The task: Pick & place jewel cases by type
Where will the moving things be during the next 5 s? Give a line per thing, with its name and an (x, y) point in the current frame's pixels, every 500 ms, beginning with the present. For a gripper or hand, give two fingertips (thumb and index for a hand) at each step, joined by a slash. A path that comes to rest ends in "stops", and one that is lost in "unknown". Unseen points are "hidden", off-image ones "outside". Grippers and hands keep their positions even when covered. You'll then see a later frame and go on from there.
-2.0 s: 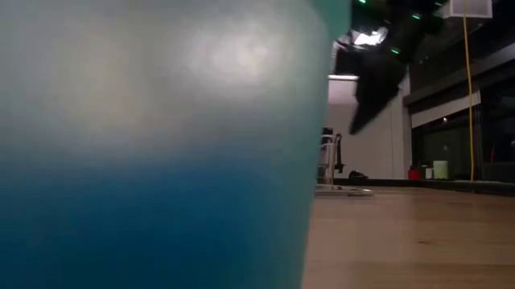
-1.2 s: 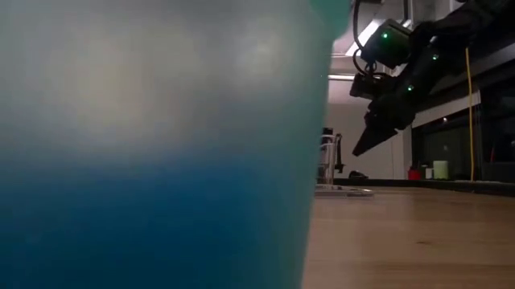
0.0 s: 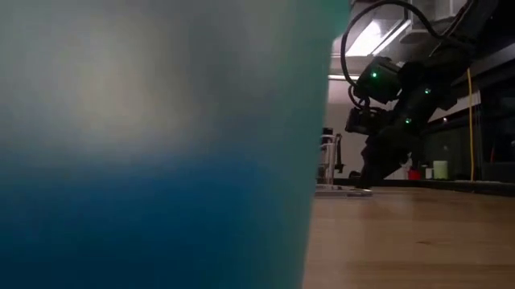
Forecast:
clear jewel case: (332, 191) (330, 192) (329, 192) (329, 191) (322, 185) (329, 155) (335, 150) (336, 149) (335, 149) (326, 154) (322, 162)
robot's left gripper: (265, 176)/(287, 165) (265, 178)/(286, 167) (258, 188)/(279, 177) (271, 198)/(291, 184) (279, 168)/(296, 154) (309, 121)/(323, 103) (305, 127)/(320, 110) (306, 126)/(321, 108) (310, 122)/(324, 104) (310, 122)/(325, 103) (297, 136)/(313, 120)

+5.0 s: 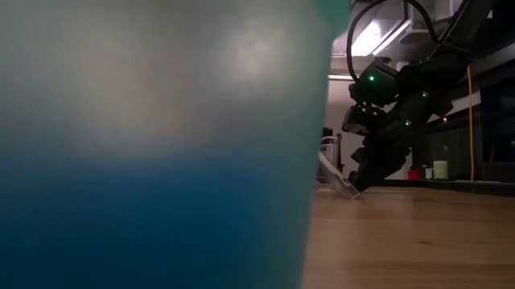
clear jewel case: (322, 162) (321, 163) (312, 136) hidden hidden hidden hidden hidden hidden hidden hidden
robot's left gripper: (297, 136)/(313, 120) (299, 134)/(302, 132) (292, 119)/(294, 117) (272, 29)/(273, 28) outside outside outside outside outside outside outside
robot's right gripper: (359, 195)/(359, 195) (359, 195)/(359, 195) (374, 184)/(373, 184) (360, 150)/(360, 150) (353, 128)/(353, 129) (349, 122)/(348, 122) stops

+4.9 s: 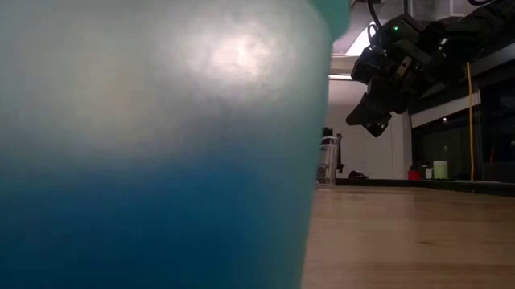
human hand on the left: outside outside outside (345, 168)/(342, 175) (389, 170)/(385, 178) (439, 168)/(435, 178) (431, 159)/(432, 169) (401, 136)/(405, 145) (367, 129)/(360, 131) stops
human hand on the right: outside outside (382, 158)/(386, 163) (450, 149)/(458, 147) (490, 161)/(500, 159) (504, 167)/(513, 167) (481, 157)/(483, 162) (423, 139)/(414, 144) (396, 153)/(389, 158) (424, 177)/(423, 184) (421, 171)/(420, 178)
robot's left gripper: outside outside (268, 33)/(269, 31) (277, 80)/(278, 79) (278, 110)/(279, 109) (278, 129)/(280, 128) (279, 129)/(281, 126) (276, 132)/(286, 121) (269, 132)/(282, 121) (263, 135)/(277, 124) (282, 63)/(293, 46)
robot's right gripper: (349, 120)/(349, 120) (354, 124)/(353, 125) (358, 133)/(358, 134) (346, 125)/(346, 125) (339, 117)/(339, 117) (339, 119)/(339, 119) (340, 120)/(340, 121) (345, 126)/(345, 126) (346, 126)/(346, 126) stops

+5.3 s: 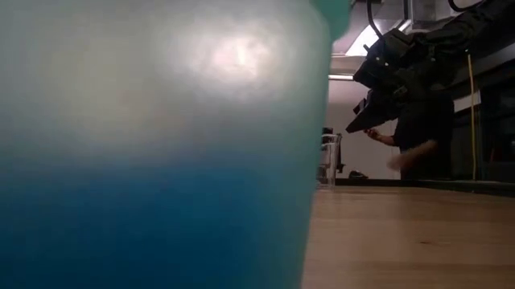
human hand on the left: (372, 128)/(365, 132) (373, 128)/(368, 132) (373, 129)/(366, 134) (373, 131)/(366, 134) (373, 132)/(367, 135) (372, 133)/(367, 135) (370, 135)/(365, 136) (363, 142)/(357, 144) (356, 143)/(352, 147) (371, 140)/(367, 148) (416, 144)/(422, 153)
human hand on the right: (394, 160)/(389, 166) (376, 129)/(369, 132) (375, 131)/(366, 135) (380, 141)/(373, 146) (386, 151)/(380, 157) (388, 153)/(383, 161) (388, 154)/(383, 162) (384, 155)/(378, 163) (385, 156)/(380, 164) (400, 156)/(395, 164) (428, 153)/(423, 164)
robot's left gripper: (287, 16)/outside (105, 39)/(106, 39) outside outside outside (89, 190)/(89, 190) (168, 177)/(168, 177) (174, 145)/(174, 145) (131, 167)/(132, 167) (141, 187)/(141, 187) (181, 185)/(181, 185)
robot's right gripper: (349, 128)/(349, 129) (348, 127)/(347, 128) (349, 129)/(349, 129) (349, 129)/(349, 129) (349, 129)/(349, 129) (349, 129)/(349, 129) (349, 129)/(349, 129) (346, 144)/(346, 144) (337, 143)/(337, 144) stops

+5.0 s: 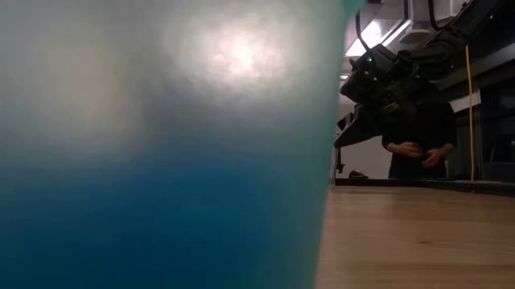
human hand on the left: (416, 144)/(422, 153) (439, 157)/(447, 168) (434, 162)/(438, 172) (430, 167)/(429, 176) (426, 170)/(422, 179) stops
human hand on the right: (428, 153)/(423, 164) (440, 157)/(441, 165) (465, 156)/(467, 161) (490, 156)/(493, 157) (509, 157)/(513, 155) (508, 161)/(513, 160) (508, 164)/(513, 165) (508, 167)/(513, 169) (508, 167)/(513, 169) (508, 168)/(513, 170) (507, 173)/(513, 174)
robot's left gripper: (181, 185)/(181, 185) (188, 173)/(189, 173) (162, 172)/(162, 172) (218, 180)/(218, 180) (235, 153)/(235, 153) (207, 163)/(207, 163) (206, 188)/(206, 188) (233, 179)/(233, 179) (239, 172)/(240, 172) (235, 175)/(250, 163) (225, 188)/(245, 175)
robot's right gripper: (337, 143)/(336, 143) (342, 158)/(342, 158) (343, 158)/(342, 158) (347, 161)/(346, 161) (347, 161)/(347, 161) (344, 169)/(344, 169) (349, 186)/(349, 186) (350, 188)/(349, 188) (349, 192)/(348, 192) stops

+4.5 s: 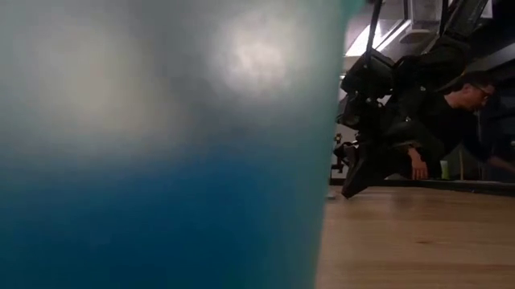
jewel case with dark insert: (304, 195) (311, 195) (319, 195) (318, 189) (315, 174) hidden hidden hidden hidden hidden hidden
human hand on the right: (508, 168)/(513, 170) (507, 173)/(513, 174) stops
robot's left gripper: (235, 175)/(250, 163) (225, 188)/(245, 175) (251, 195)/(271, 179) (261, 181)/(280, 163) (279, 134)/(294, 113) (291, 118)/(306, 95) (284, 136)/(301, 115) (288, 120)/(305, 98) (291, 70)/(306, 51) (310, 69)/(327, 50) (312, 76)/(330, 59)

